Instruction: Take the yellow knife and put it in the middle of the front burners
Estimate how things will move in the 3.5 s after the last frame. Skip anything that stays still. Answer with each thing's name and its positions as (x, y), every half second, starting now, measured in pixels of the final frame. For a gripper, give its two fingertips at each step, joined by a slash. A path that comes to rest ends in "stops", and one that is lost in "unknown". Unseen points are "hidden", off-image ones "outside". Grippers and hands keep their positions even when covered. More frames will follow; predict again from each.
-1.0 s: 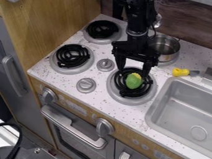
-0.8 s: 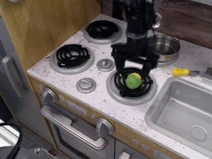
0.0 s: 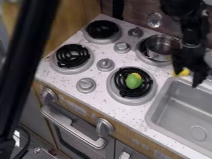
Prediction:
yellow-handled toy knife: (185, 72) (185, 72) (185, 72) (185, 72) (183, 72) (175, 56) (137, 46) (108, 52)
small steel pot: (163, 48) (163, 48) (163, 48) (163, 46) (162, 48) (161, 54) (163, 59) (164, 60)
black robot gripper: (177, 74)/(194, 87) (184, 71)/(199, 82) (179, 65)/(192, 76) (176, 68)/(188, 78) (178, 73)/(183, 79) (170, 58)/(177, 61) (132, 48)/(139, 51) (103, 56)/(111, 58)

